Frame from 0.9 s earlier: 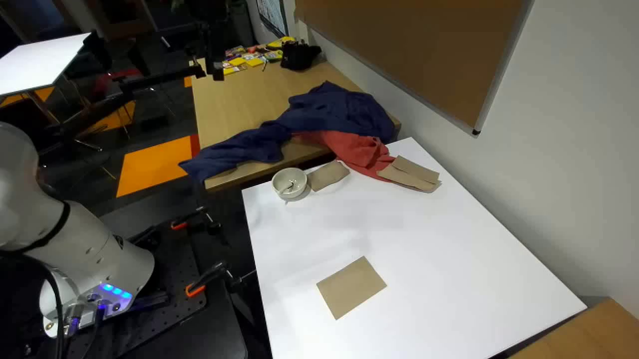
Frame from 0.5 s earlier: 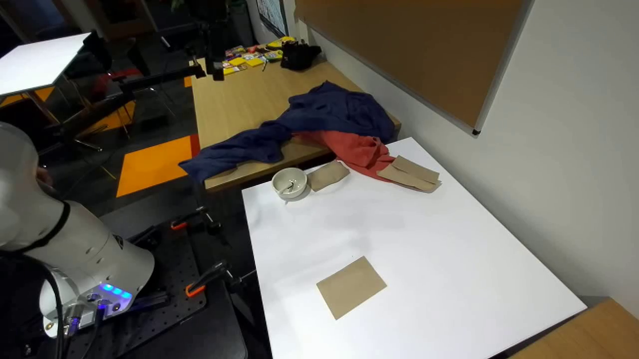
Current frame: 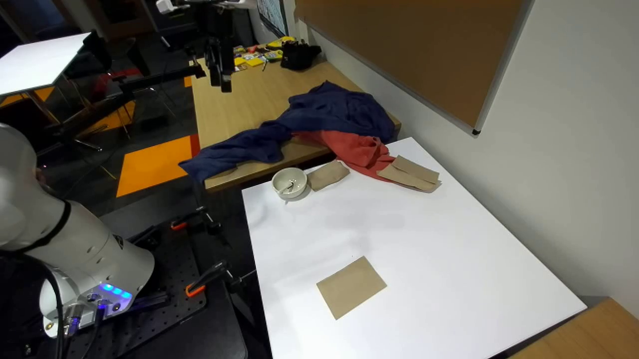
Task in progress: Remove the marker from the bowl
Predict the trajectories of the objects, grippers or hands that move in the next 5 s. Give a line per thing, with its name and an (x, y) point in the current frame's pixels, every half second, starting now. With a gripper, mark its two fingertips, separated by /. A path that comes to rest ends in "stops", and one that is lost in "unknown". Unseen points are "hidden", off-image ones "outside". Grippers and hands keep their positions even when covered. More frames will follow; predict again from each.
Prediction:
gripper: (228, 92)/(217, 86) (251, 116)/(235, 109) (268, 135)/(250, 128) (272, 146)/(252, 140) (272, 147)/(253, 140) (279, 158)/(259, 153) (284, 166)/(263, 161) (284, 171)/(271, 168) (289, 179)/(277, 176) (290, 184)/(279, 181) (289, 187)/(280, 185)

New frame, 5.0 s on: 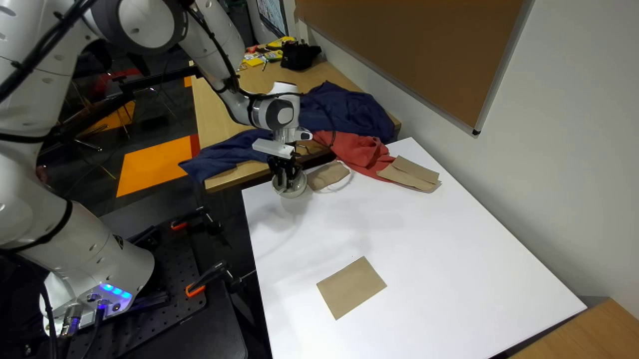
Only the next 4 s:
white marker with blue cap: (288, 187) (287, 186) (286, 175) (293, 168) (301, 165) (315, 182) (319, 197) (316, 210) (315, 217)
gripper: (289, 187)/(280, 185) (286, 186)/(284, 186) (285, 175)/(283, 174) (290, 157)/(288, 157) (303, 163)/(302, 162) (317, 180)/(316, 179) (323, 196)/(322, 194) (318, 210)/(317, 208) (319, 213)/(317, 207)

